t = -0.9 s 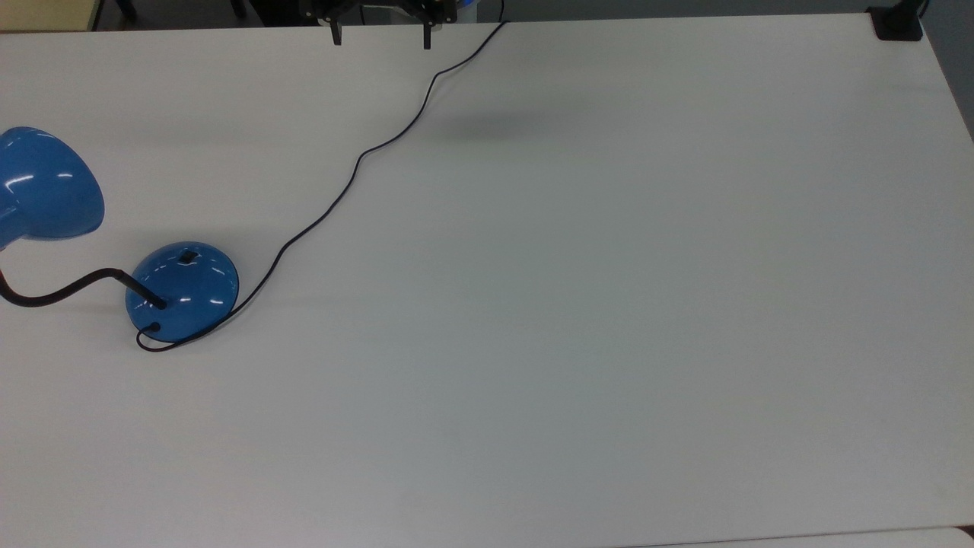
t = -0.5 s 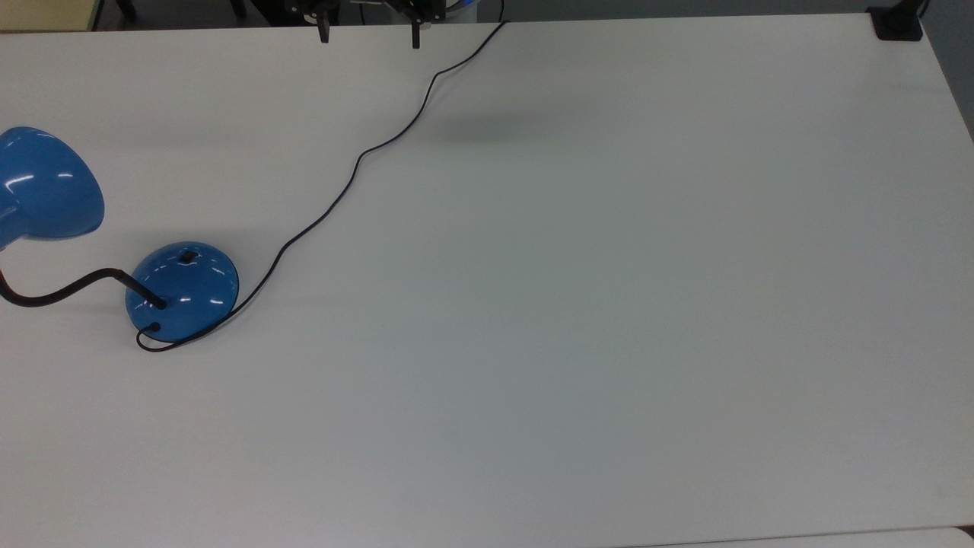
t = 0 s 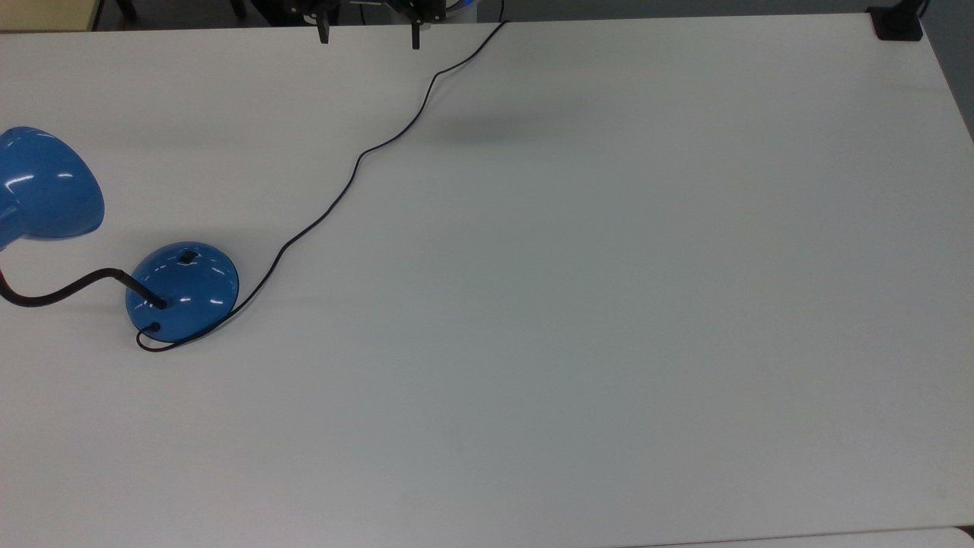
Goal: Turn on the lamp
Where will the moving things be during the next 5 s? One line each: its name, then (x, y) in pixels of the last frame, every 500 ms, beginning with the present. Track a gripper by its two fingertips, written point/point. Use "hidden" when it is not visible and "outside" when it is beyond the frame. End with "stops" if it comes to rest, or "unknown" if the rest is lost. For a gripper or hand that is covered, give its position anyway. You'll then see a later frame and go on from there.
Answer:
gripper: (327, 39)/(409, 45) (334, 51)/(383, 55) (356, 61)/(356, 61) (296, 95)/(297, 95) (220, 147)/(221, 147) (192, 204)/(192, 204) (165, 245)/(166, 245) (167, 255)/(168, 255) (174, 257)/(175, 258) (185, 259)/(185, 260) (186, 261)/(187, 261)

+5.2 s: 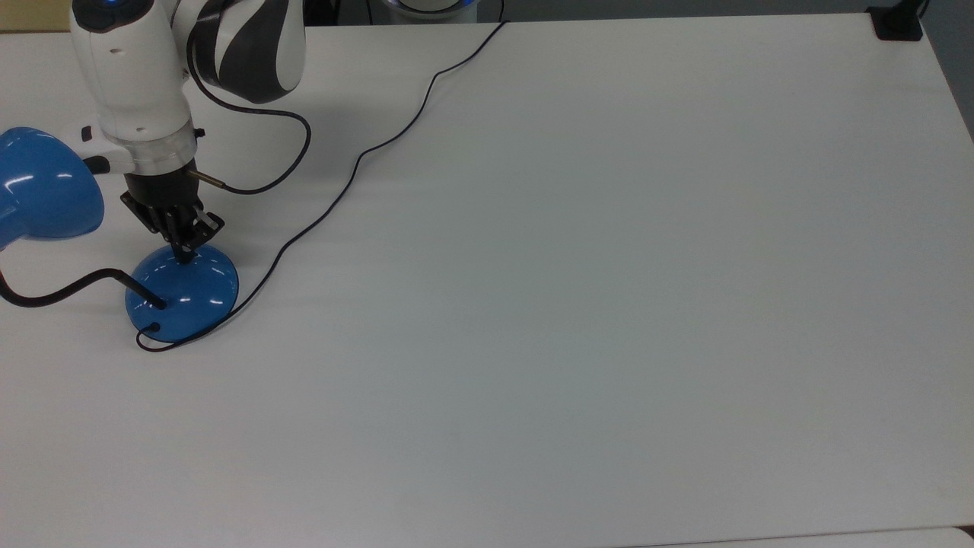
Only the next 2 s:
gripper: (185, 261)/(186, 262) (177, 270)/(178, 270) (189, 221)/(189, 222) (293, 137)/(293, 137) (368, 47)/(371, 47)

